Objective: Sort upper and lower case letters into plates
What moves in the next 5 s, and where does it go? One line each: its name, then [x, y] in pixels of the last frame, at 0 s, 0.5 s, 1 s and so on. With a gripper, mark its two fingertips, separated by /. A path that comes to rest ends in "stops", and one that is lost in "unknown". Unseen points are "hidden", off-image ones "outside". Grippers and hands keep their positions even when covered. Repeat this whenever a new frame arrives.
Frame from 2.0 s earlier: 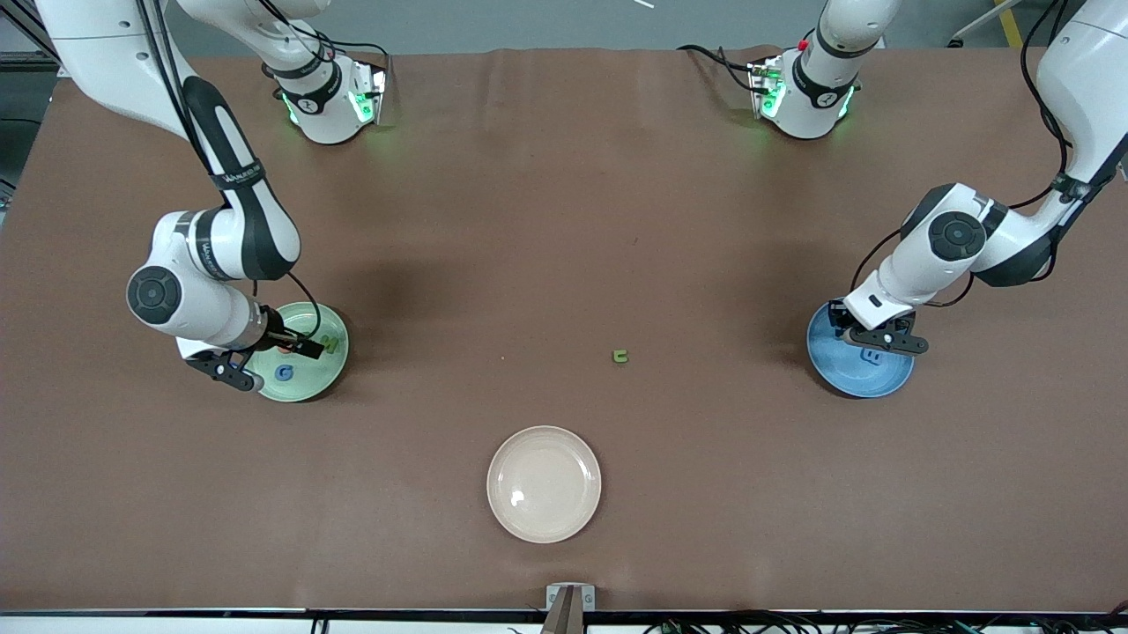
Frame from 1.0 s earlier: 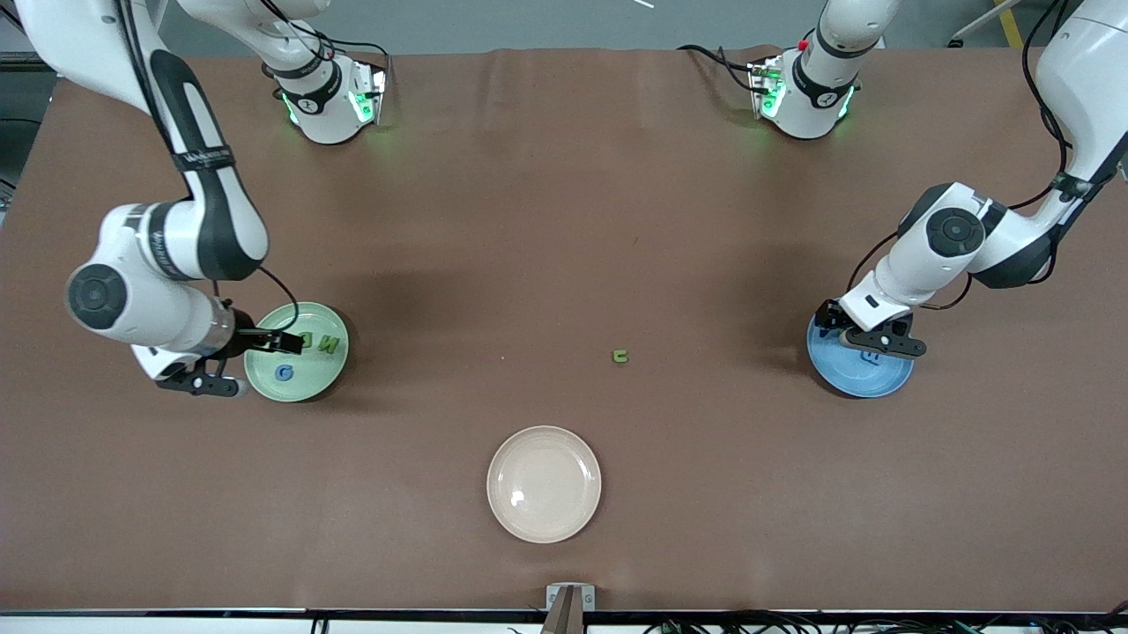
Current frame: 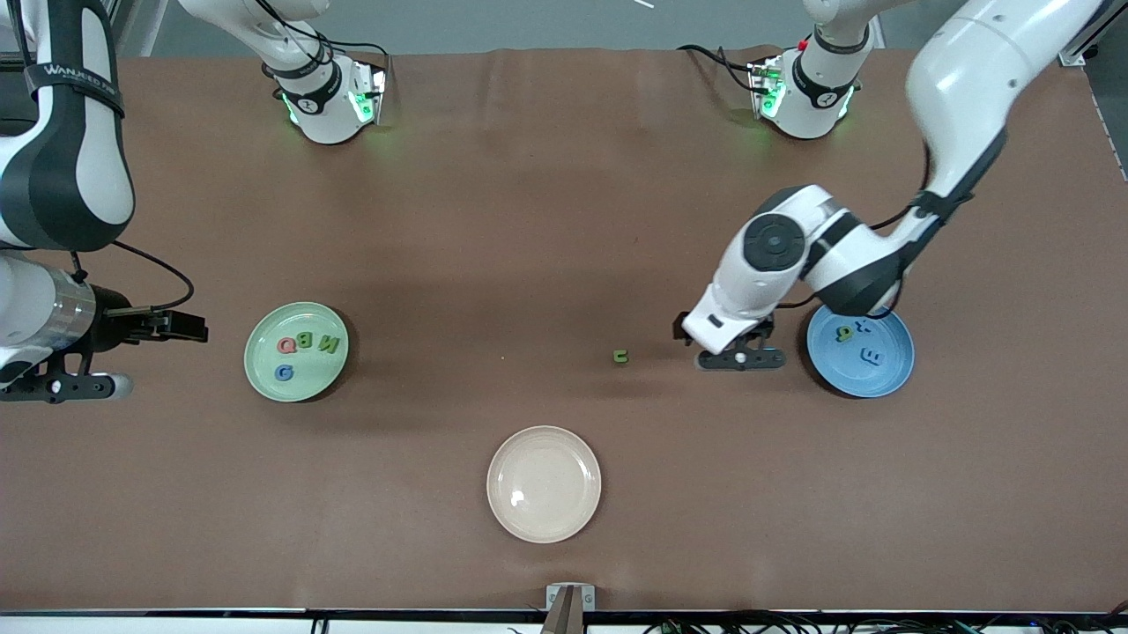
robot's left gripper: [691, 341]/[742, 341] [637, 348]/[686, 344] [619, 356]/[666, 352] [605, 356]/[651, 353] [597, 356]/[642, 354] [601, 357]/[633, 355] [610, 360]/[624, 359] [631, 367]/[644, 366] [706, 355]/[720, 355] [763, 336]/[777, 337] [789, 333]/[804, 334]
robot's right gripper: [141, 337]/[203, 335] [112, 315]/[177, 310] [76, 266]/[144, 261] [93, 238]/[163, 230] [81, 225]/[152, 218] [76, 226]/[148, 219] [84, 226]/[154, 221] stops

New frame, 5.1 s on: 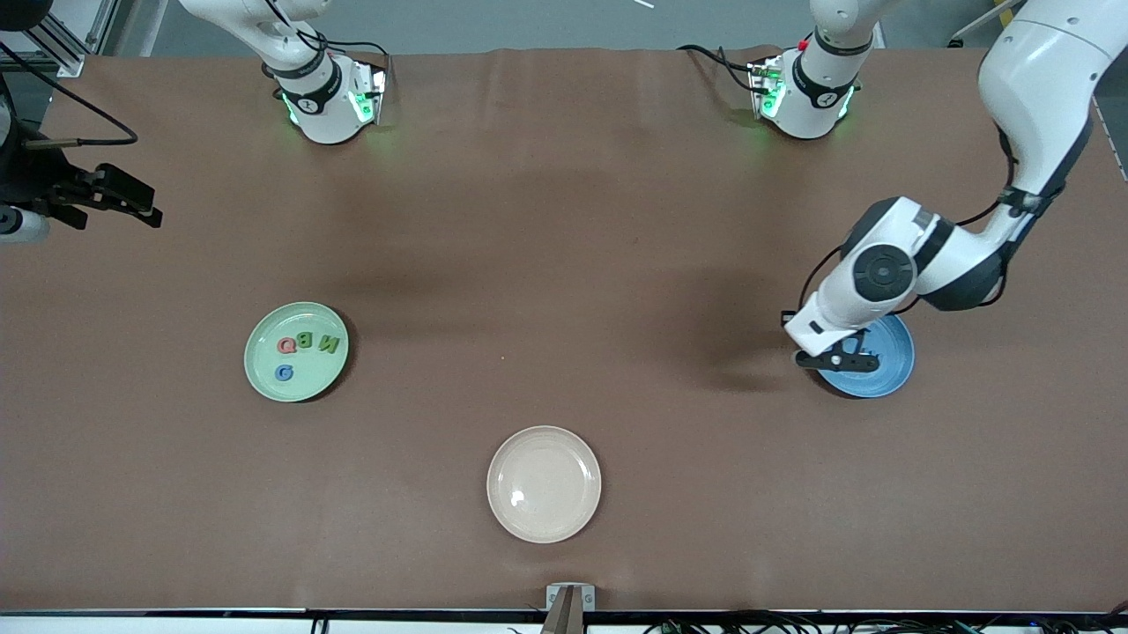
robot's left gripper: [801, 333]/[815, 333] [858, 340]/[872, 344] [880, 337]/[894, 341] [877, 340]/[891, 344] [877, 345]/[911, 354] [885, 341]/[935, 352] [921, 328]/[978, 337] [956, 306]/[1021, 308] [983, 283]/[1052, 280] [1000, 272]/[1073, 269] [1003, 274]/[1075, 271]

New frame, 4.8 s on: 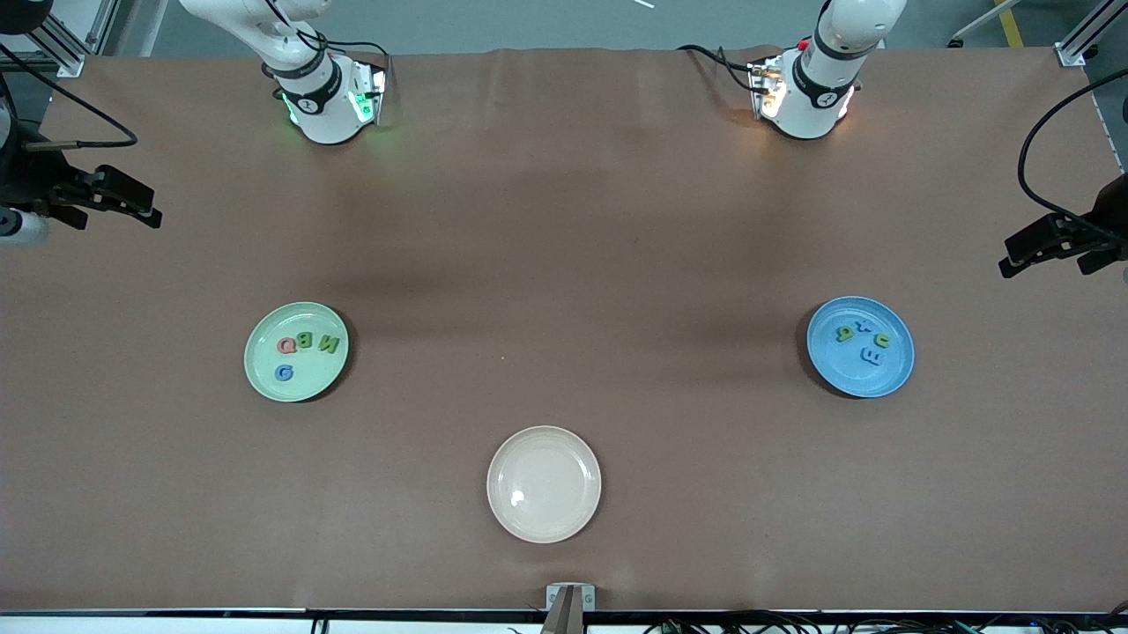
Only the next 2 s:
robot's left gripper: [1004, 273]/[1076, 269] [998, 281]/[1072, 278] [980, 279]/[1057, 277] [980, 279]/[1055, 276] [993, 279]/[1069, 276]

